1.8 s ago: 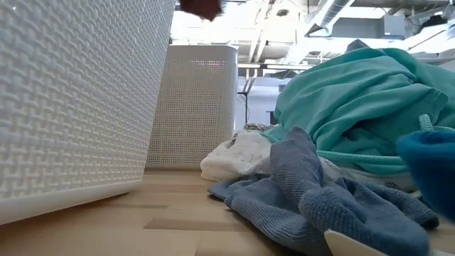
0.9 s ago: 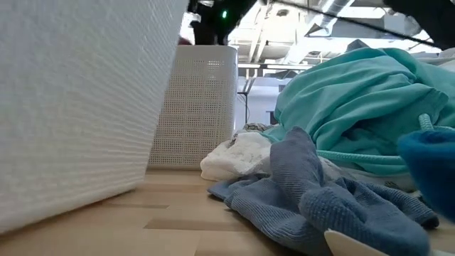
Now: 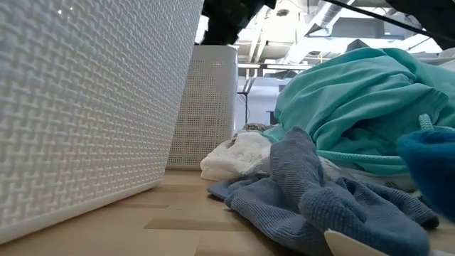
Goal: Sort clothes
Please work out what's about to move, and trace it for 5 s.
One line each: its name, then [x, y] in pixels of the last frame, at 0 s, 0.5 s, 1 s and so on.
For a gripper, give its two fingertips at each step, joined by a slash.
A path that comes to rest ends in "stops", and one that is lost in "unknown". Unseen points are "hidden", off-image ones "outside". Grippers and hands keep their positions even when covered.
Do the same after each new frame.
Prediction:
black robot gripper: [188, 70]/[206, 75] [196, 55]/[212, 63] [183, 14]/[199, 10] [224, 30]/[238, 40] [258, 12]/[273, 23] [306, 13]/[318, 20] [358, 21]/[366, 23] outside outside outside outside

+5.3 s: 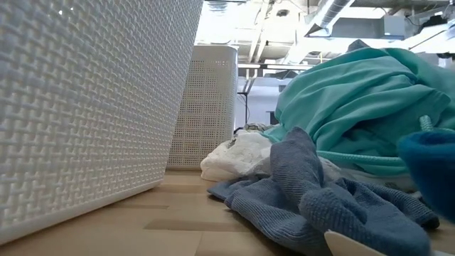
teal drawstring shorts: [366, 110] [366, 109] [354, 102] [316, 90] [266, 112] [226, 129] stops
thin white shirt: [448, 80] [446, 78] [436, 63] [407, 58] [363, 46] [328, 37] [330, 35] [332, 33] [334, 32] [336, 26] [340, 17]
bulky off-white garment: [370, 160] [370, 160] [371, 154] [377, 139] [381, 130] [384, 122] [384, 122] [384, 121] [384, 121] [382, 118] [380, 114]
blue-grey ribbed socks: [321, 201] [322, 201] [319, 203] [307, 206] stops

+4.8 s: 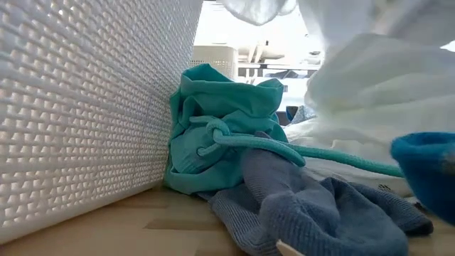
thin white shirt: [341, 18] [338, 17] [313, 16] [288, 15] [263, 14] hidden hidden hidden hidden hidden hidden

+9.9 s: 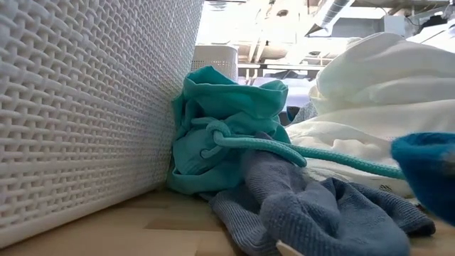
teal drawstring shorts: [230, 131] [230, 131] [230, 131] [229, 130] [229, 129] [230, 129] [237, 112] [262, 40] [252, 24] [241, 14] [229, 7]
bulky off-white garment: [380, 114] [380, 114] [379, 116] [378, 121] [377, 124] stops
black robot gripper: outside outside [273, 54]/[287, 59] [237, 114]/[261, 121] [233, 126]/[253, 135] [239, 121]/[252, 126] [243, 117]/[250, 119] outside outside outside outside

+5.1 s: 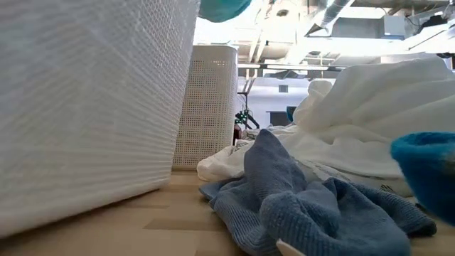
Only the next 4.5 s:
teal drawstring shorts: [224, 7] [226, 5] [230, 6] [239, 21] [246, 49] [232, 37] [218, 21] [216, 53] [216, 90] [215, 96]

